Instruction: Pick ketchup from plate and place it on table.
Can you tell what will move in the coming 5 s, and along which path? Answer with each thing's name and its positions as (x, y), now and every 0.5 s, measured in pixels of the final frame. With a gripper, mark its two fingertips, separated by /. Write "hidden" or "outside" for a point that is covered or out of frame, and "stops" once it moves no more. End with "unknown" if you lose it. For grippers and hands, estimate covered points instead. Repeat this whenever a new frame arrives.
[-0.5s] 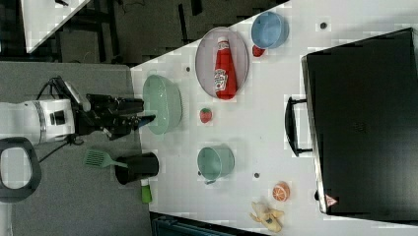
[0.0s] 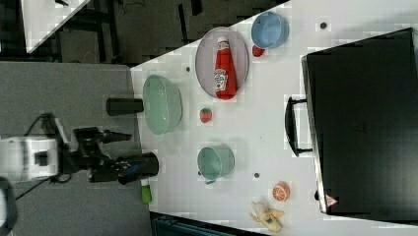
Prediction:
red ketchup bottle: (225, 70) (225, 70) (225, 70) (225, 70) (225, 70) (224, 70) (223, 70) (221, 68) (220, 67) (187, 66) (179, 77)
black robot gripper: (131, 137)/(139, 166) (153, 128)/(160, 148) (174, 119)/(182, 130) (194, 109)/(202, 111) (204, 94)/(211, 96) (218, 87)/(227, 89) (228, 83)/(236, 84) (230, 81)/(238, 82) (231, 80)/(239, 80) (200, 82)/(208, 83) (191, 96)/(199, 97)

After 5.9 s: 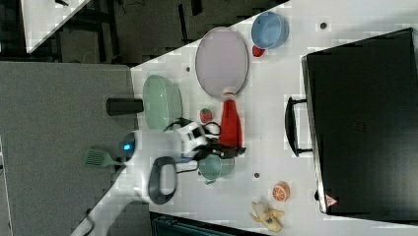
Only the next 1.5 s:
red ketchup bottle: (231, 126) (246, 123) (249, 124) (252, 125)
black robot gripper: (237, 149)/(246, 151) (251, 146)/(259, 147) (212, 130)/(226, 139) (184, 118)/(202, 133)

